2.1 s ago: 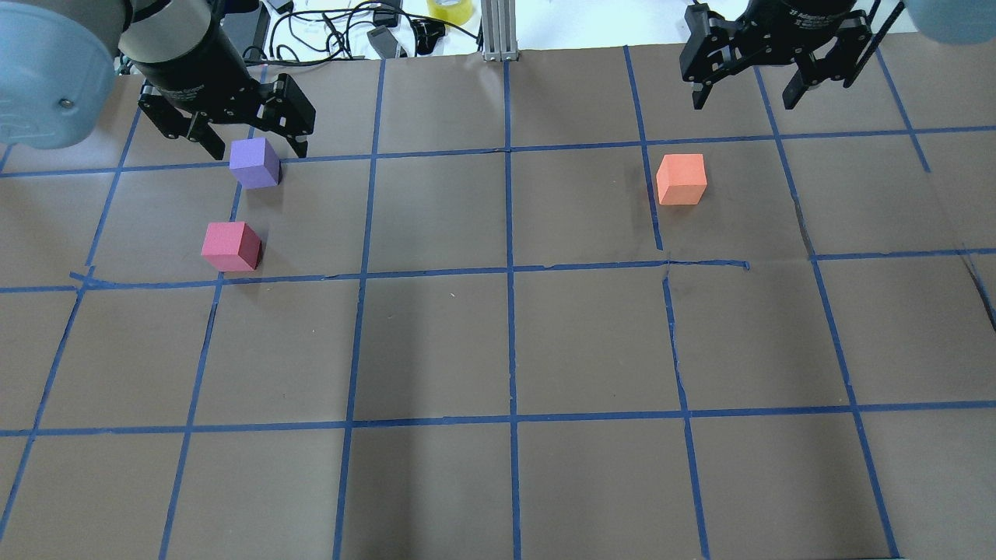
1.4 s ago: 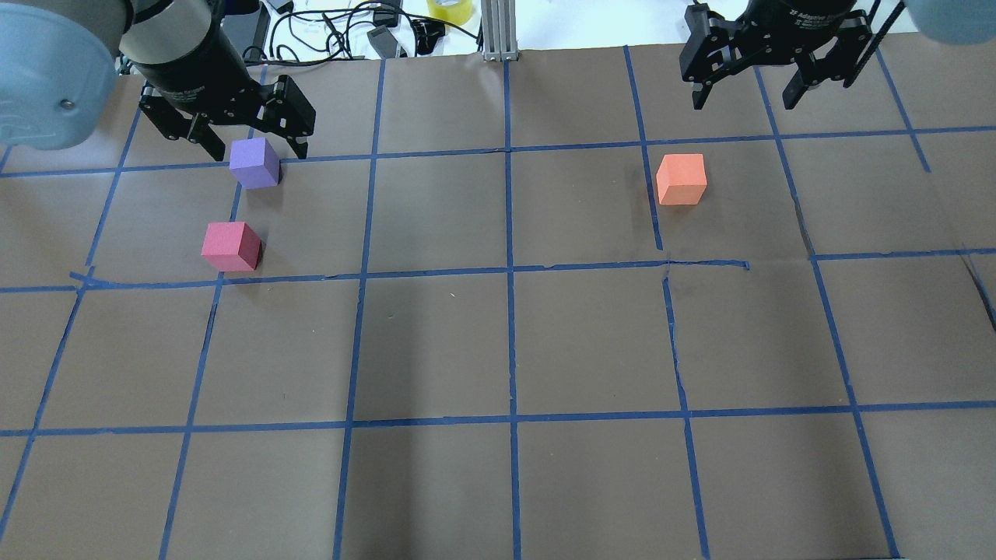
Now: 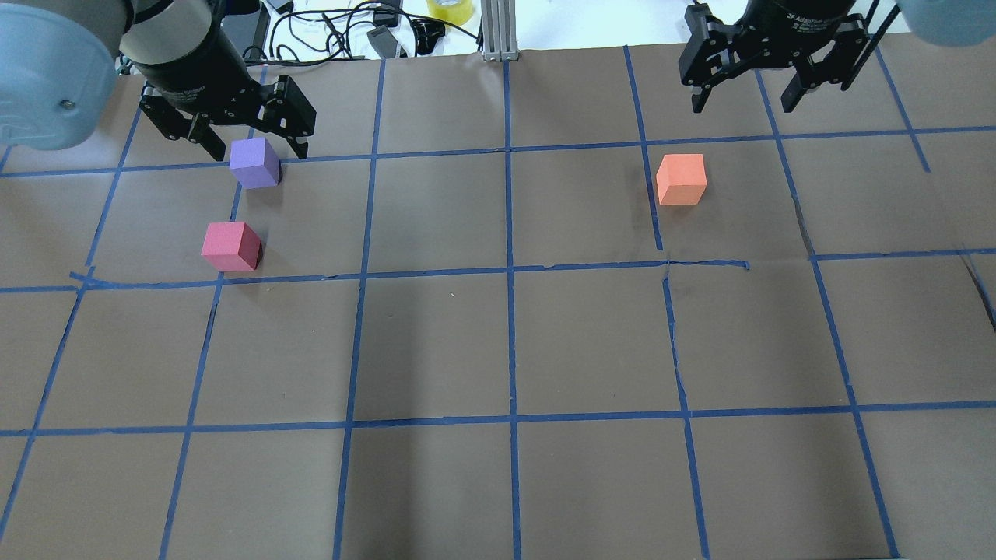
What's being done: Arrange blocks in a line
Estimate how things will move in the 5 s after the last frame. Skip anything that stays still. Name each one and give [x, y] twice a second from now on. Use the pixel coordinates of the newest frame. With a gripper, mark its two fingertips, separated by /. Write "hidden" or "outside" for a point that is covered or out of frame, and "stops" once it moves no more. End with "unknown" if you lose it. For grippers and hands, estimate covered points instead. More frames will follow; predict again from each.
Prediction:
orange cube: [682, 179] [682, 179] [682, 179] [682, 179] [682, 179] [682, 179] [682, 179] [682, 179] [682, 179] [683, 180] [631, 183]
robot's right gripper: [701, 105]/[783, 105] [700, 105]/[783, 105] [701, 106]/[783, 105] [700, 108]/[782, 107] [701, 94]/[782, 93] [679, 94]/[747, 94] [657, 137]/[714, 135] [659, 169]/[712, 166] [665, 175]/[713, 172] [667, 176]/[706, 175] [666, 170]/[698, 169]

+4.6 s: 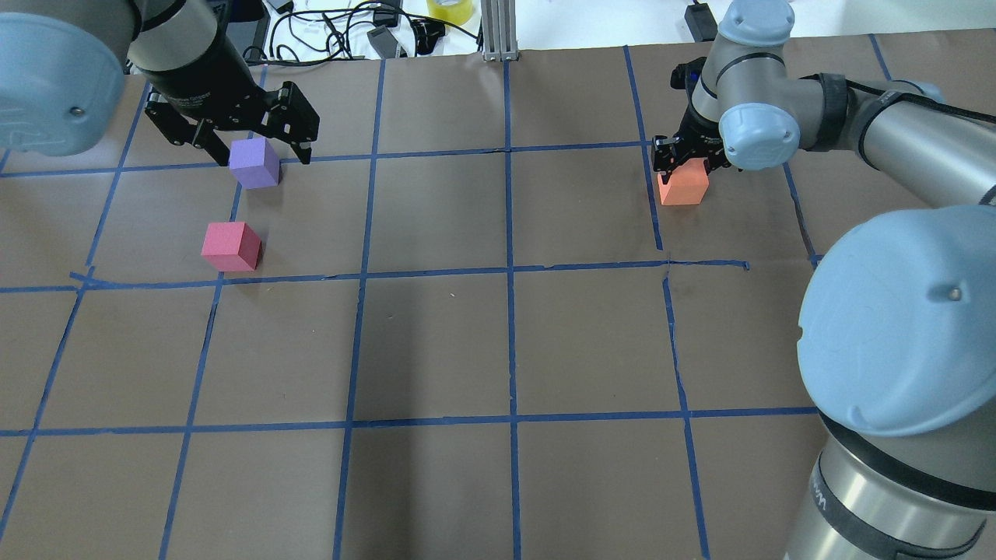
orange cube: [683, 180] [615, 184] [548, 188] [480, 191] [460, 202] [453, 207] stops
robot's left gripper: [231, 161]/[306, 158] [227, 159]/[303, 157] [217, 162]/[292, 158] [189, 165]/[265, 158] [158, 170]/[234, 159] [153, 170]/[229, 160] [159, 172]/[234, 163] [179, 171]/[251, 162] [255, 156]/[323, 148] [339, 149]/[400, 142] [387, 150]/[444, 143]
robot's right gripper: [669, 177]/[703, 175] [658, 163]/[690, 162] [565, 161]/[598, 161] [469, 183]/[501, 185] [441, 197]/[473, 199] [432, 194]/[483, 198] [437, 166]/[493, 170] [502, 125]/[572, 130] [603, 118]/[689, 124] [638, 135]/[726, 140] [648, 118]/[734, 123]

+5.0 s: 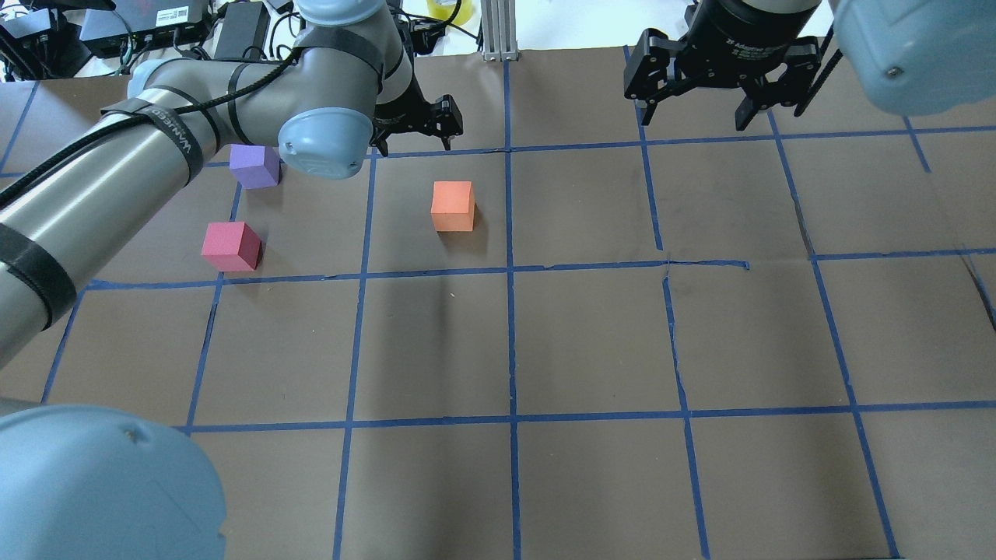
orange cube: [453, 207] [453, 207] [455, 208] [435, 198] [389, 177] [318, 162] [247, 160] [228, 175] [228, 189] [236, 194] [241, 197]
robot's left gripper: [389, 150]/[446, 143] [414, 168]/[467, 158] [433, 196]/[483, 187] [439, 201]/[472, 199] [398, 177]/[431, 179] [302, 153]/[336, 153] [233, 156]/[267, 155] [214, 171]/[246, 171] [218, 187]/[250, 186] [229, 193]/[260, 191] [233, 197]/[263, 195]

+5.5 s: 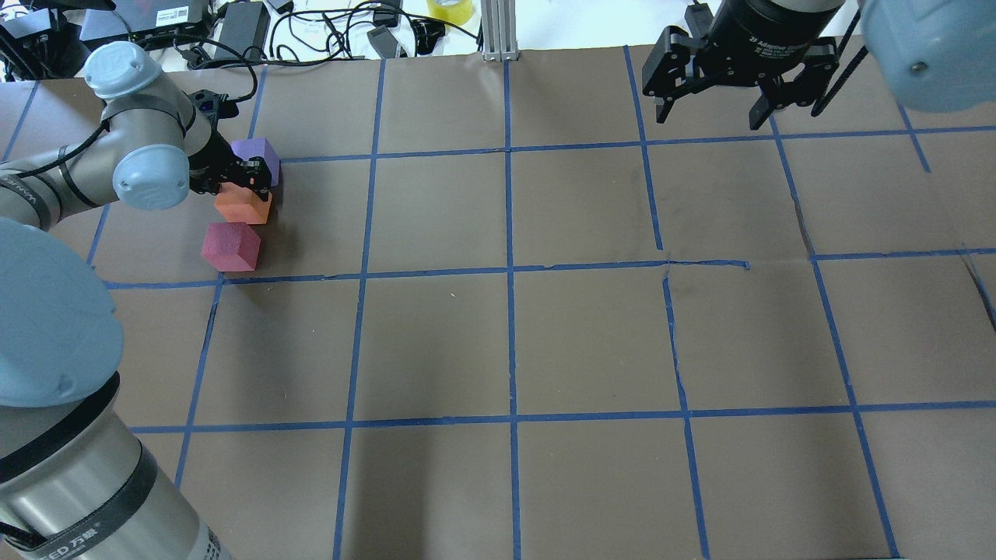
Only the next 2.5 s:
robot's left gripper: [235, 199]/[265, 196] [234, 199]/[266, 196] [208, 190]/[258, 185] [193, 174]/[248, 169] [224, 154]/[286, 156] [237, 148]/[307, 154]

